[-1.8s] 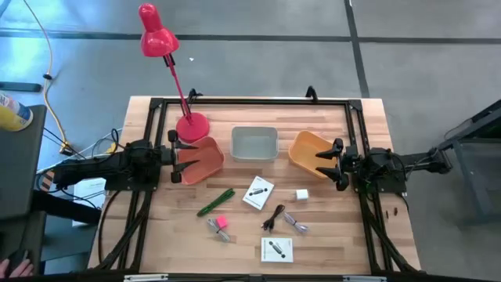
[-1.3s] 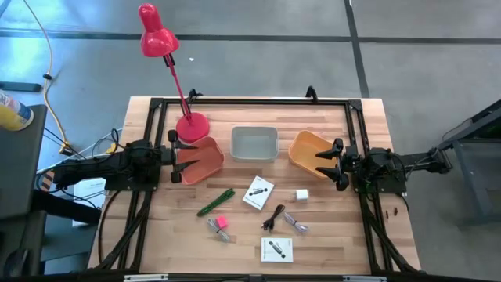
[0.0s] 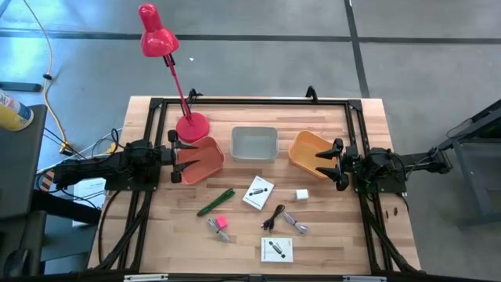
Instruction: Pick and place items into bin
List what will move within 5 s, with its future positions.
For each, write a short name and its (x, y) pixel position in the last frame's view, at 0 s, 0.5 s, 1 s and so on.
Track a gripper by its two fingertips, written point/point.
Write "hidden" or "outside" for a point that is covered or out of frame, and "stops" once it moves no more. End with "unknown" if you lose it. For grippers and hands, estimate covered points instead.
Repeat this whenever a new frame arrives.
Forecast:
robot's left gripper: (199, 149)/(200, 160) (199, 149)/(199, 160) (179, 144)/(176, 155) (171, 144)/(166, 156) (170, 148)/(163, 159) (188, 156)/(181, 165) (199, 161)/(195, 172) (211, 198)/(207, 204) (215, 209)/(214, 215) (217, 205)/(218, 215) (218, 196)/(222, 206)
robot's right gripper: (316, 168)/(315, 156) (316, 168)/(315, 156) (325, 154)/(321, 148) (333, 142)/(326, 139) (333, 137)/(328, 134) (331, 142)/(324, 137) (328, 140)/(322, 134) (332, 141)/(325, 134) (328, 146)/(322, 139) (326, 154)/(319, 146) (325, 155)/(318, 147)

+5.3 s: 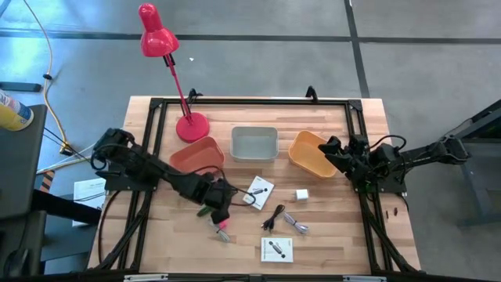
green bundled cable: (216, 202) (216, 202) (215, 202) (214, 201) hidden hidden hidden hidden hidden (196, 157) (197, 159)
robot's left gripper: (220, 196)/(224, 204) (218, 198)/(221, 206) (218, 198)/(220, 205) (219, 201)/(220, 202) (227, 204)/(227, 205) (229, 204)/(230, 204) (212, 175)/(212, 176) (204, 156)/(204, 157) (197, 152)/(197, 152) (197, 151)/(198, 156) (205, 152)/(206, 162)

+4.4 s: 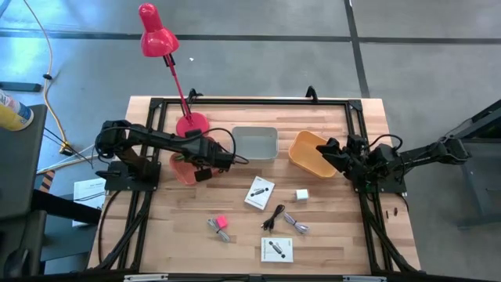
robot's left gripper: (197, 152)/(198, 155) (200, 150)/(201, 159) (219, 191)/(215, 199) (210, 228)/(206, 235) (214, 231)/(210, 238) (217, 226)/(214, 232) (215, 225)/(211, 231) (215, 224)/(213, 230) (212, 224)/(212, 226) (210, 222)/(210, 223) (204, 199)/(204, 200)

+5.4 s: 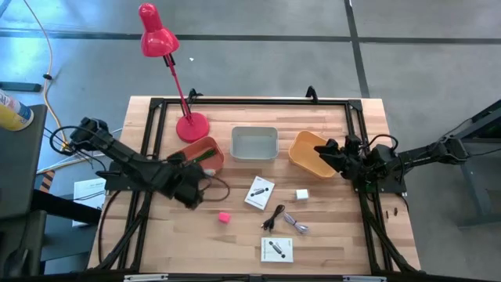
robot's left gripper: (195, 174)/(195, 175) (194, 156)/(194, 157) (197, 155)/(199, 161) (205, 157)/(204, 166) (201, 148)/(200, 156) stops
robot's right gripper: (319, 155)/(314, 148) (319, 155)/(314, 149) (319, 155)/(314, 149) (310, 172)/(308, 164) (297, 208)/(302, 198) (294, 228)/(300, 217) (298, 226)/(305, 215) (296, 225)/(302, 215) (297, 221)/(297, 219) stops

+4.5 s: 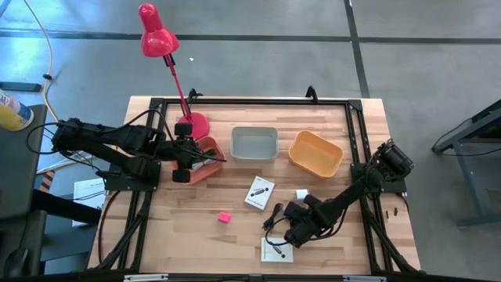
lavender bundled cable: (294, 222) (294, 222) (280, 208) (266, 194) (249, 185) (236, 183) (233, 190) stops
robot's left gripper: (200, 149)/(200, 158) (200, 149)/(200, 158) (201, 149)/(200, 158) (200, 149)/(200, 158) (193, 146)/(193, 155) (195, 150)/(195, 159) (196, 152)/(196, 161) (217, 176)/(214, 185) (229, 187)/(226, 194) stops
robot's right gripper: (293, 221)/(294, 220) (293, 221)/(294, 220) (291, 215)/(291, 214) (269, 198)/(270, 197) (250, 183)/(250, 183) (238, 190)/(238, 190) (236, 192)/(237, 188) (262, 199)/(263, 191) (284, 210)/(286, 202) (301, 226)/(305, 218) (306, 228)/(308, 221)

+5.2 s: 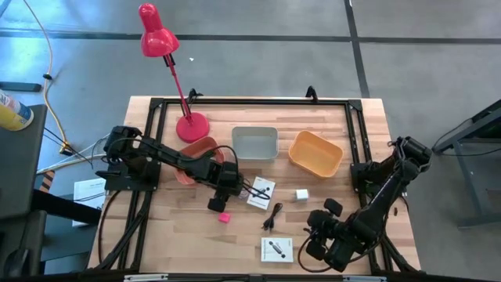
lavender bundled cable: (236, 193) (236, 193) hidden hidden (218, 158) (203, 156) hidden hidden hidden hidden (198, 161)
robot's left gripper: (232, 188)/(230, 195) (232, 190)/(230, 197) (232, 192)/(232, 193) (237, 178)/(237, 178) (216, 165)/(216, 166) (195, 164)/(195, 164) (192, 159)/(194, 167) (202, 162)/(204, 171) (205, 165)/(207, 173) (206, 170)/(207, 179) (204, 177)/(205, 186)
robot's right gripper: (306, 228)/(309, 221) (307, 227)/(310, 220) (310, 223)/(312, 217) (304, 218)/(307, 212) (300, 201)/(303, 194) (299, 191)/(301, 183) (290, 198)/(291, 191) (287, 211)/(285, 205) (282, 214)/(280, 208) (278, 214)/(276, 208) (272, 216)/(270, 209)

